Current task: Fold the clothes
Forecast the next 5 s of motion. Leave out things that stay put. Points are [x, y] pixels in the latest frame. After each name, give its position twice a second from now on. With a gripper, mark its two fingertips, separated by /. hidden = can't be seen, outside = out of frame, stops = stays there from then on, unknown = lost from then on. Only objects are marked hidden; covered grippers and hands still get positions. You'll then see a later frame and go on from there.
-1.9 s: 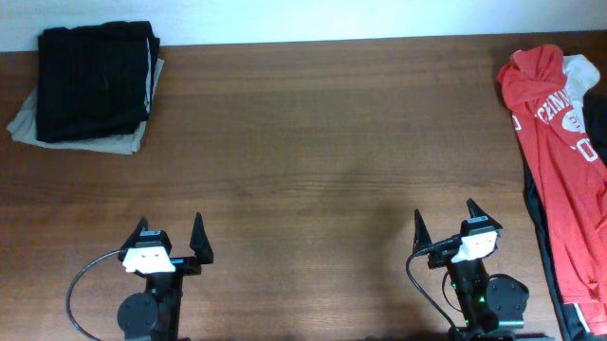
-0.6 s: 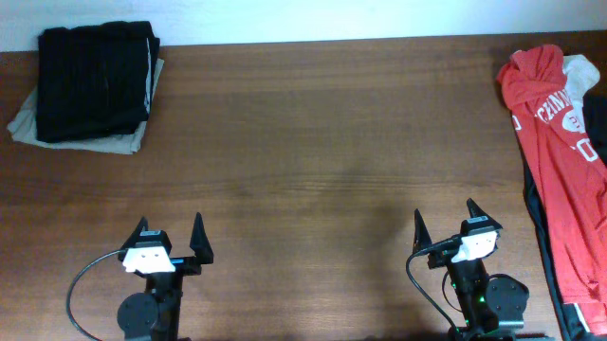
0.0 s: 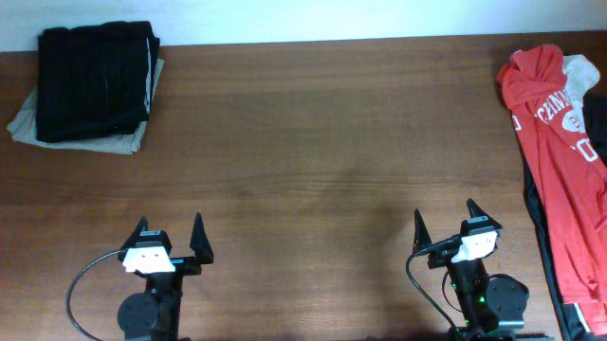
robot's right gripper: [418, 210]/[467, 201] [418, 210]/[467, 201] [418, 210]/[467, 201] [418, 210]/[467, 201] [418, 210]/[467, 201] [418, 210]/[467, 201] [416, 208]/[464, 195] [449, 181]/[509, 165] [487, 49]/[546, 47] [560, 76]/[604, 86] [536, 90]/[570, 101]

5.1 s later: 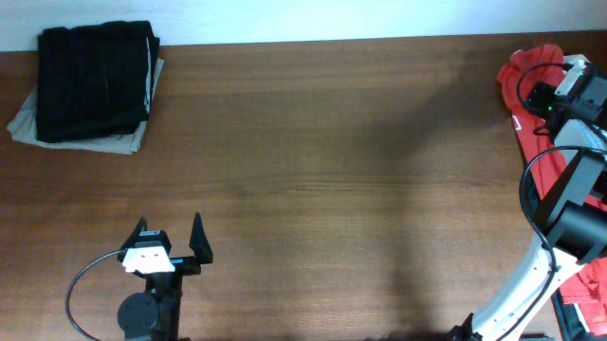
red T-shirt with white print: [566, 170] [566, 170] [566, 170] [564, 168] [372, 131] [300, 157] stops
robot's left gripper: [144, 220]/[194, 214] [144, 220]/[194, 214] [144, 220]/[194, 214] [144, 220]/[194, 214] [144, 220]/[194, 214] [144, 220]/[194, 214] [144, 220]/[194, 214] [145, 205]/[199, 208] [161, 170]/[206, 166] [186, 193]/[224, 186] [186, 193]/[224, 186]
robot's right gripper: [535, 90]/[566, 101] [535, 90]/[554, 96] [543, 90]/[545, 91] [535, 55]/[535, 55] [299, 64]/[299, 64] [261, 85]/[305, 71] [368, 117]/[411, 117] [365, 117]/[408, 118] [388, 138]/[431, 145] [425, 158]/[455, 170] [421, 167]/[447, 177]

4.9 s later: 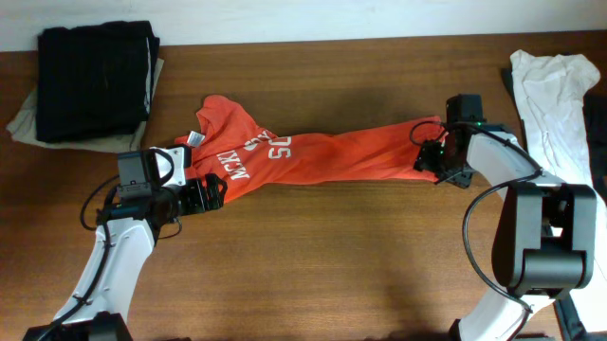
red T-shirt with white print: [300, 157] [300, 157] [340, 153] [380, 149] [396, 149] [395, 151] [375, 159] [326, 182] [321, 180] [316, 178] [316, 178]
robot's left gripper: [186, 193]/[224, 186] [186, 193]/[224, 186] [187, 197]/[225, 190] [239, 205]/[273, 205] [279, 181]/[311, 190] [303, 181]/[303, 181] [223, 144]/[223, 144] [168, 114]/[168, 114] [181, 136]/[221, 126] [176, 155]/[215, 149] [188, 175]/[224, 172]
robot's right gripper: [420, 166]/[448, 178] [433, 174]/[434, 174] [500, 65]/[500, 65] [493, 67]/[493, 68] [485, 91]/[485, 91] [476, 93]/[477, 94] [498, 88]/[499, 88] [503, 68]/[504, 68] [435, 80]/[476, 100] [432, 110]/[474, 131] [435, 108]/[477, 129]

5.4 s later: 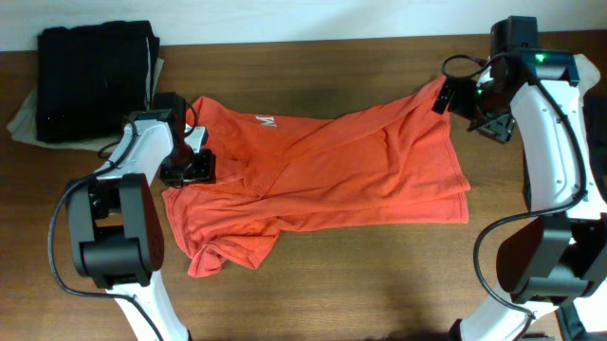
red T-shirt with white print: [316, 178] [316, 178] [316, 178] [314, 177] [312, 175] [310, 173] [309, 169] [309, 165] stops
robot's left gripper: [191, 183]/[214, 182] [185, 186]/[208, 185] [189, 186]/[210, 185] [191, 185]/[202, 184] [194, 180]/[194, 180] [195, 88]/[195, 88] [178, 4]/[178, 4] [161, 62]/[204, 51] [213, 107]/[249, 95] [218, 105]/[250, 90] [242, 106]/[269, 95]
robot's right gripper: [436, 109]/[479, 129] [436, 108]/[479, 129] [436, 109]/[479, 130] [436, 110]/[479, 131] [436, 111]/[479, 132] [434, 116]/[476, 136] [432, 122]/[474, 142] [432, 119]/[473, 139] [408, 118]/[448, 136] stops

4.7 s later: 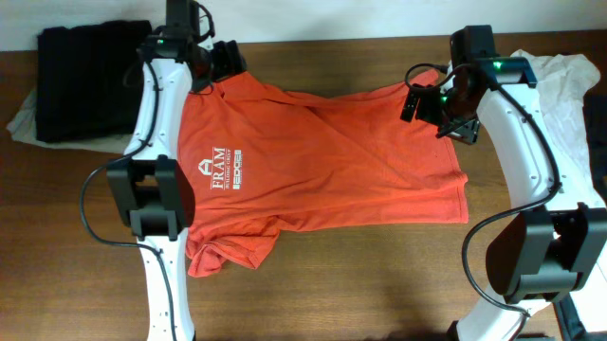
robot's left gripper: [217, 77]/[246, 64] [226, 106]/[252, 93] [222, 96]/[248, 83] [236, 85]/[236, 85] [229, 85]/[241, 78] [221, 91]/[234, 84] [224, 97]/[239, 92] [234, 90]/[234, 90] [231, 53]/[231, 53] [234, 69]/[235, 69] [234, 71]/[235, 71]
robot's right gripper: [404, 116]/[446, 132] [404, 119]/[446, 134] [404, 119]/[446, 134] [404, 110]/[445, 125] [403, 81]/[444, 96] [398, 100]/[438, 112] [398, 103]/[438, 115] [397, 94]/[437, 106] [400, 66]/[439, 78] [415, 75]/[444, 86] [405, 75]/[431, 86]

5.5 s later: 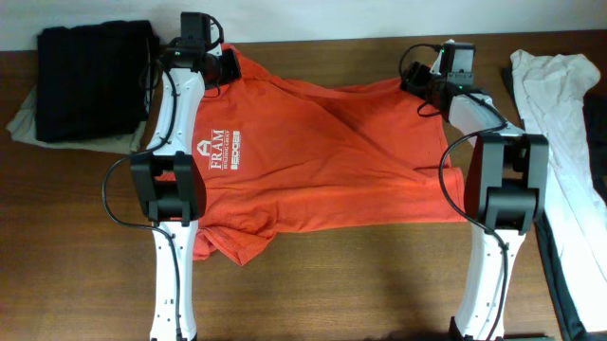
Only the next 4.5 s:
red T-shirt with white print: [304, 155] [305, 155] [307, 151] [311, 148] [315, 149] [319, 150] [319, 150] [319, 150] [316, 152] [310, 156]
robot's left gripper: [234, 71]/[235, 71] [234, 71]/[234, 71] [227, 48]/[233, 46] [226, 61]/[241, 56] [233, 87]/[253, 82] [179, 104]/[199, 94] [161, 105]/[185, 97] [198, 186]/[204, 184] [205, 214]/[205, 214] [190, 230]/[190, 230]
robot's right gripper: [403, 74]/[427, 84] [417, 77]/[420, 78] [432, 49]/[432, 49] [469, 59]/[469, 60] [464, 53]/[499, 77] [457, 68]/[494, 97] [451, 91]/[497, 117] [414, 175]/[459, 191] [426, 210]/[437, 217] [435, 234]/[435, 234]

